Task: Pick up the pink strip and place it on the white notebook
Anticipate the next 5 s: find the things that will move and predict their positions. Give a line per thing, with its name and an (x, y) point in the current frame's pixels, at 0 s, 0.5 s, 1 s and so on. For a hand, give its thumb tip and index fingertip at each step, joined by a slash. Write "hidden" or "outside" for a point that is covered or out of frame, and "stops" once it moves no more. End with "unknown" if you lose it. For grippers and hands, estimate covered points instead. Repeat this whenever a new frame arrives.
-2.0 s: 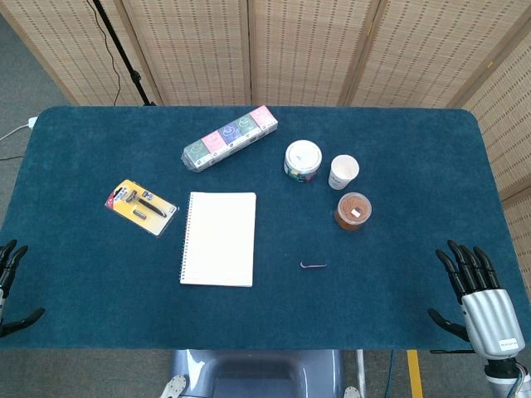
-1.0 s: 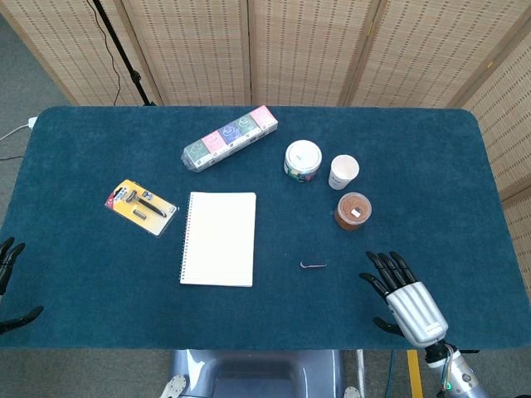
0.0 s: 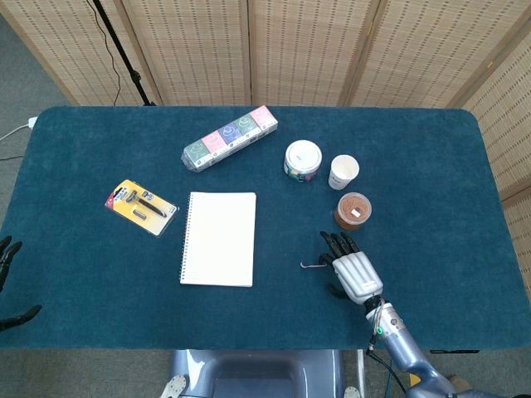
pink strip: (314, 265) (314, 265) (314, 265) (314, 265) (314, 265) (314, 265) (310, 265) (295, 260) (265, 251) (241, 245) (234, 241)
left robot hand: (41, 306)/(22, 242) (40, 306)/(20, 242) (38, 305)/(17, 241) (38, 304)/(17, 240) (37, 304)/(16, 240) (40, 303)/(19, 240) (39, 304)/(18, 241) (38, 305)/(16, 241) (35, 305)/(12, 241) (33, 303)/(9, 239) (31, 302)/(8, 238)
right robot hand: (328, 285)/(320, 262) (323, 276)/(318, 256) (323, 272)/(319, 256) (319, 269)/(317, 259) (321, 269)/(320, 261) (322, 267)/(321, 262) (320, 266)/(319, 261) (306, 260)/(304, 255) (275, 251)/(272, 246) (248, 245)/(244, 239) (240, 242)/(235, 237)

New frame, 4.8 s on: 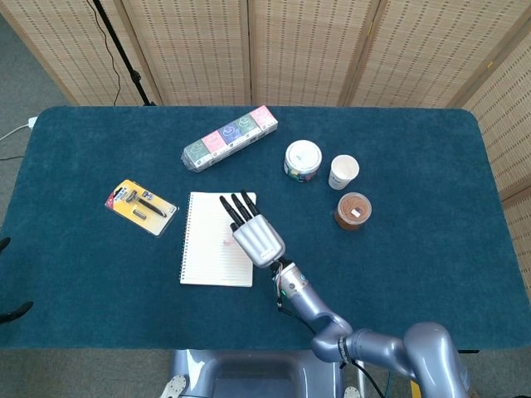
pink strip: (236, 240) (232, 243) (228, 249) (226, 253) stops
left robot hand: (32, 302)/(10, 238) (30, 302)/(6, 237) (29, 302)/(3, 237) (27, 302)/(1, 237) (30, 303)/(5, 238) (55, 303)/(46, 238) (98, 298)/(110, 238) (143, 289)/(164, 242) (198, 288)/(200, 253) (227, 284)/(216, 257) (223, 280)/(212, 255)
right robot hand: (241, 240)/(237, 235) (237, 244)/(232, 239) (232, 249)/(227, 244) (230, 255)/(214, 236) (236, 254)/(211, 219) (284, 239)/(260, 196) (355, 240)/(339, 190) (411, 274)/(409, 219) (422, 285)/(426, 228) (427, 291)/(435, 233) (425, 292)/(433, 234)

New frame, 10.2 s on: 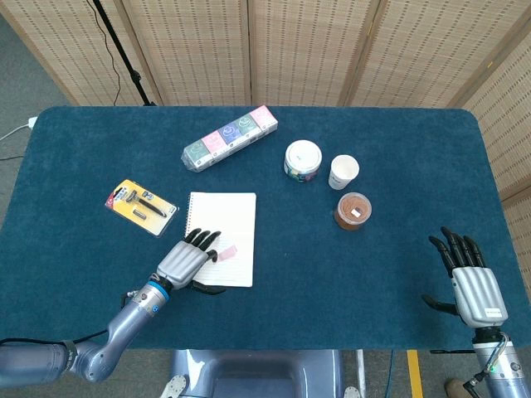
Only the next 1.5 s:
left robot hand: (226, 290)/(214, 262) (224, 288)/(212, 260) (223, 288)/(214, 257) (221, 285)/(214, 250)

